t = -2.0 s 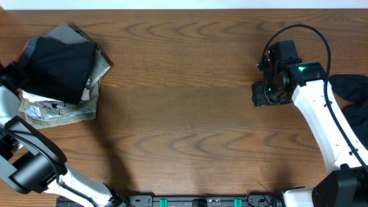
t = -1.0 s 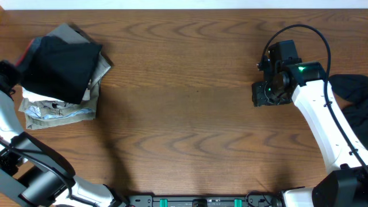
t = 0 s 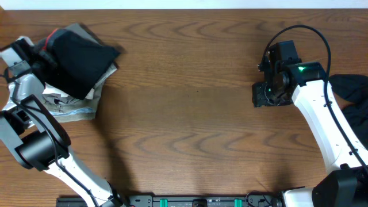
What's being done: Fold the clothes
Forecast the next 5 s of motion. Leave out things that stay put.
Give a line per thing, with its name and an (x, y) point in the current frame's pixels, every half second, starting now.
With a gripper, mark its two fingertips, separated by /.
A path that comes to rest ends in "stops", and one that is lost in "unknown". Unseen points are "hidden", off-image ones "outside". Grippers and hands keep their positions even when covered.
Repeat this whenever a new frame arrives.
robot's left gripper: (47, 59)/(52, 55) (41, 47)/(48, 42) (61, 51)/(69, 45) (74, 55)/(83, 48) (63, 43)/(76, 35) (101, 48)/(129, 47) (114, 62)/(143, 64) (116, 74)/(147, 79) (110, 100)/(142, 106) (111, 105)/(143, 111) (111, 105)/(143, 111)
robot's right gripper: (254, 100)/(270, 99) (253, 99)/(270, 99) (253, 98)/(270, 98) (253, 99)/(270, 98) (247, 98)/(276, 98) (244, 80)/(273, 79) (247, 66)/(277, 65) (262, 78)/(295, 79) (267, 110)/(299, 113) (266, 127)/(298, 130) (268, 126)/(300, 129)

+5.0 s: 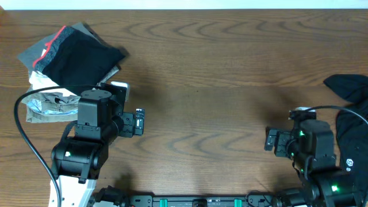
robot's left gripper: (111, 105)/(143, 111) (111, 105)/(143, 111) (111, 105)/(143, 111) (111, 105)/(143, 111) (111, 105)/(143, 111) (111, 105)/(143, 111) (110, 105)/(142, 111) (102, 119)/(136, 126) (107, 121)/(138, 125) (107, 114)/(138, 117) (104, 115)/(135, 118)
robot's right gripper: (268, 126)/(300, 129) (279, 118)/(311, 123) (277, 111)/(307, 114) (271, 113)/(301, 115) stops

